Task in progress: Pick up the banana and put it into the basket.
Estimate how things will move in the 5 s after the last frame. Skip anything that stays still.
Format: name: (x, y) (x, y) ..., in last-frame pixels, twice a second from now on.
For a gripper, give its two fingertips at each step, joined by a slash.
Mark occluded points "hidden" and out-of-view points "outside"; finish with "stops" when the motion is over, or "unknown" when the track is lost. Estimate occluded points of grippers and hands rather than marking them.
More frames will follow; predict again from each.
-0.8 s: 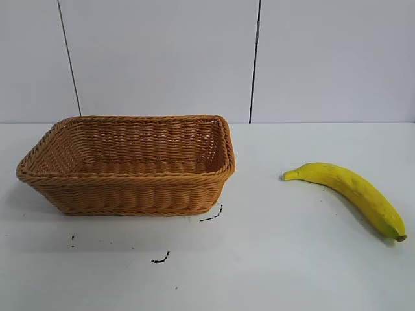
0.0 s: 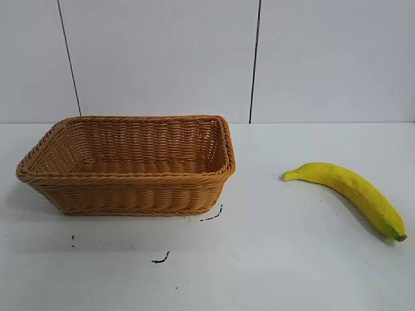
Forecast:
yellow banana: (354, 190) (354, 190) (354, 190) (354, 190) (354, 190) (354, 190) (354, 190) (359, 139) (287, 111) (197, 95) (134, 108)
black robot gripper: outside outside outside (388, 109)/(409, 102) (363, 145)/(399, 138) (339, 186)/(388, 179) (348, 201)/(378, 194) (355, 150)/(383, 142) (288, 125)/(312, 116) (201, 110)/(220, 99) (142, 123)/(156, 111)

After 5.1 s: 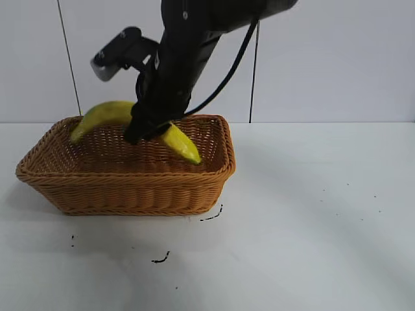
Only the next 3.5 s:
yellow banana: (138, 126) (140, 153) (140, 160) stops
black robot gripper: (147, 139)/(160, 128) (139, 153)/(153, 144) (130, 99)/(177, 81) (202, 65)/(260, 61) (297, 63)/(357, 66) (339, 75)/(395, 78) (382, 104)/(414, 105) outside

